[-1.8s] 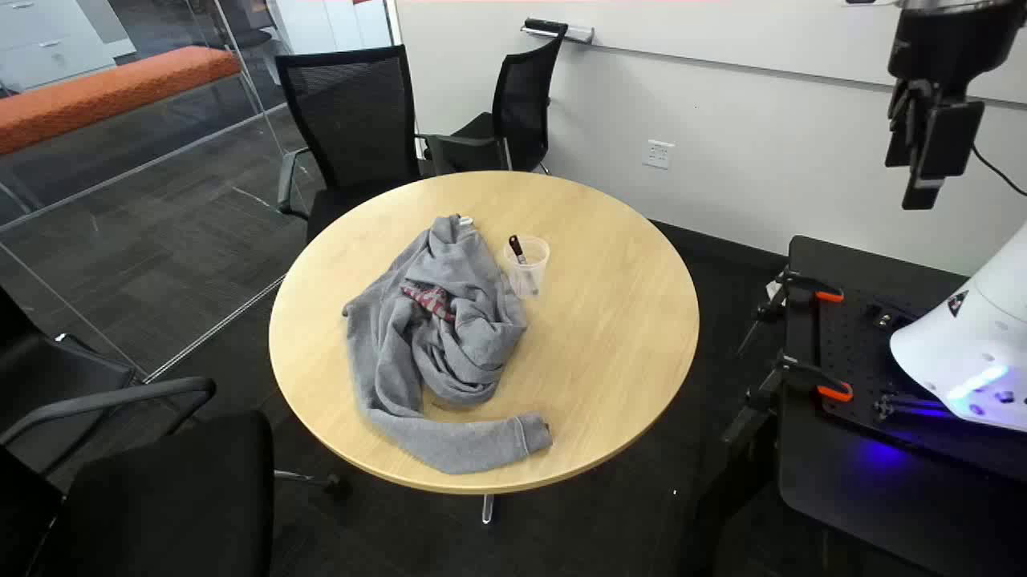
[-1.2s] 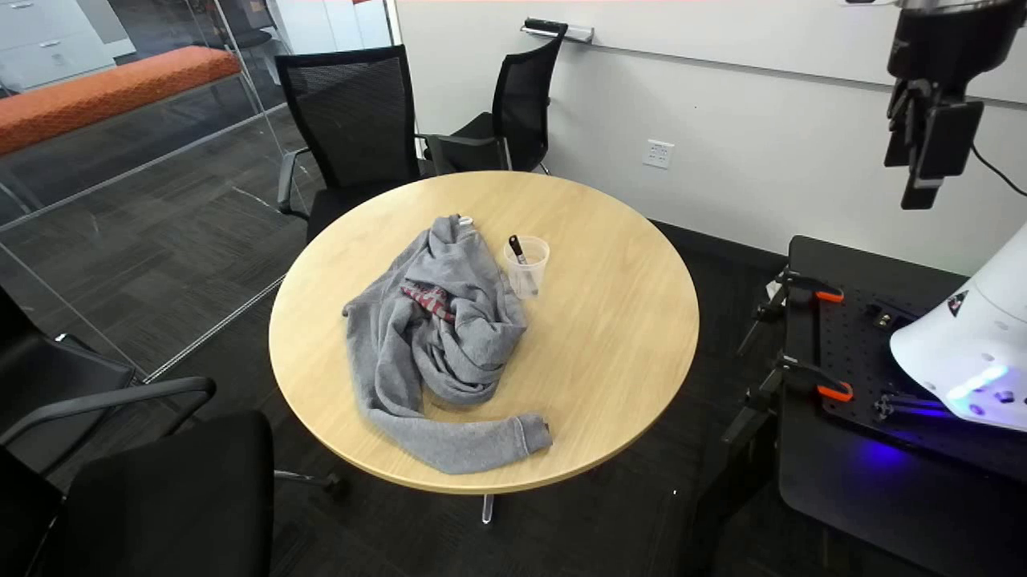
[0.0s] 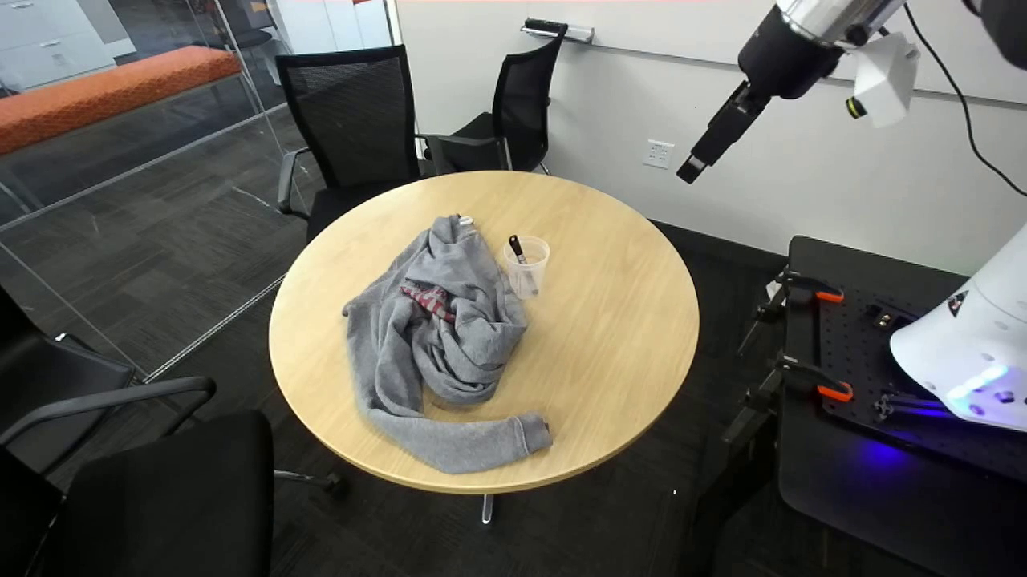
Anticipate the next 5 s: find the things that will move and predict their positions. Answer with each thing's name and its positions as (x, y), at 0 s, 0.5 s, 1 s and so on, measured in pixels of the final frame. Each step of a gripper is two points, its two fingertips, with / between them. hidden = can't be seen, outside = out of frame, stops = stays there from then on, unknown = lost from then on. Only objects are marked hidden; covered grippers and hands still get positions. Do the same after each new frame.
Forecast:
gripper: (707, 143)/(683, 175) (673, 150)/(644, 177) (649, 168)/(621, 196) (619, 179)/(593, 207) (610, 189)/(584, 216) (592, 184)/(564, 208) (576, 202)/(548, 225) (566, 218)/(538, 242) (552, 226)/(532, 244) (539, 231)/(527, 243) (535, 235)/(522, 248)

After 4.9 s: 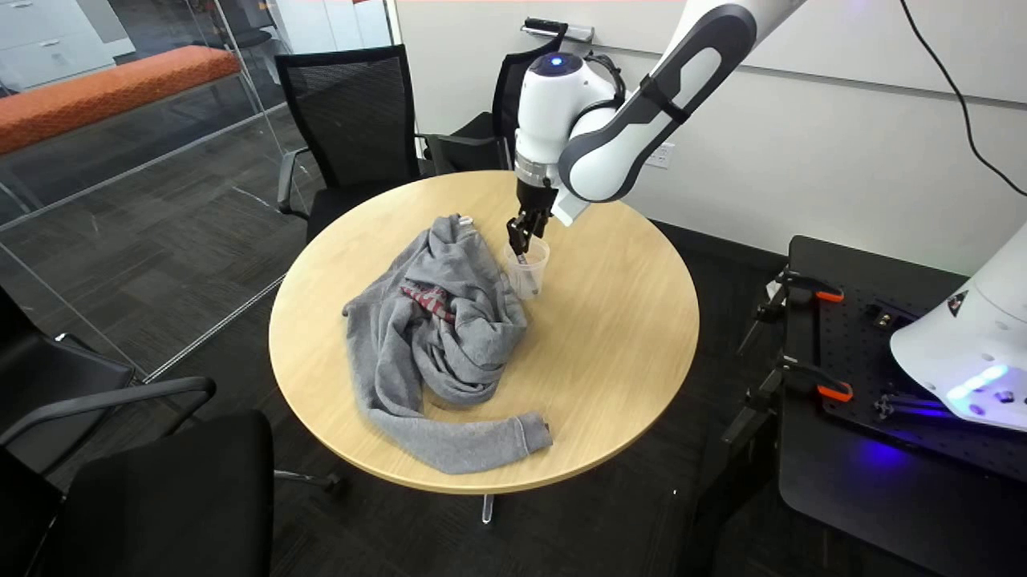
black-capped marker: (523, 264) (523, 264) (521, 264) (519, 263) (523, 260) (535, 239) (550, 224) (580, 236) (615, 264) (621, 271) (622, 285)
gripper: (536, 234)/(523, 248) (529, 237)/(517, 250) (522, 241)/(511, 253) (516, 245)/(510, 251) (516, 240)/(510, 246) (533, 220)/(527, 226) (546, 192)/(540, 199) (572, 210)/(569, 219) (601, 241)/(600, 252) (604, 251)/(605, 262) (606, 267)/(608, 278)

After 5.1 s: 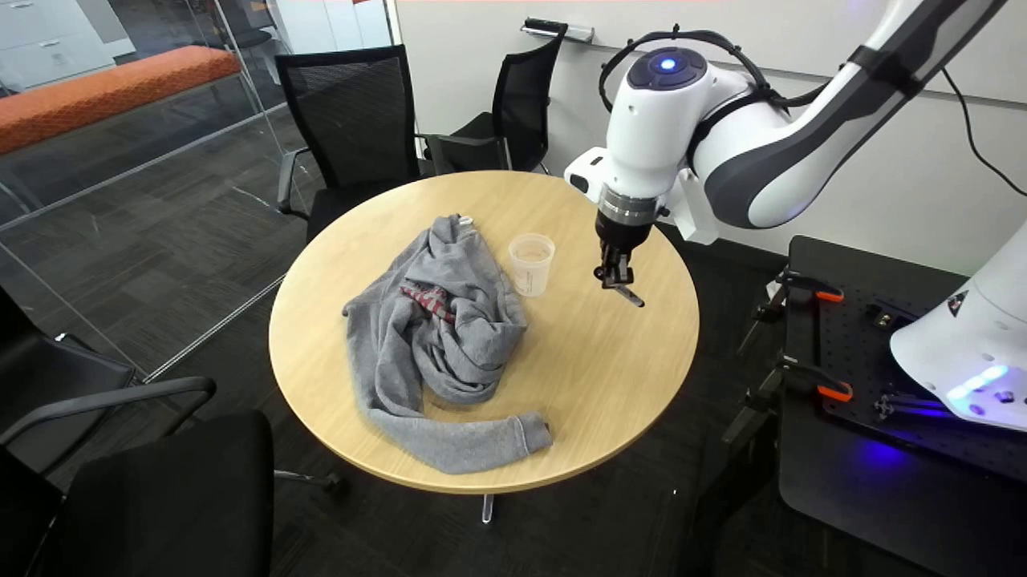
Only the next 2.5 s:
black-capped marker: (623, 290) (608, 304) (597, 319) (589, 330) (584, 333) (579, 336)
gripper: (604, 275)/(606, 286) (590, 293)/(593, 304) (576, 311)/(580, 322) (570, 325)/(574, 335) (562, 319)/(570, 341) (554, 305)/(567, 347)

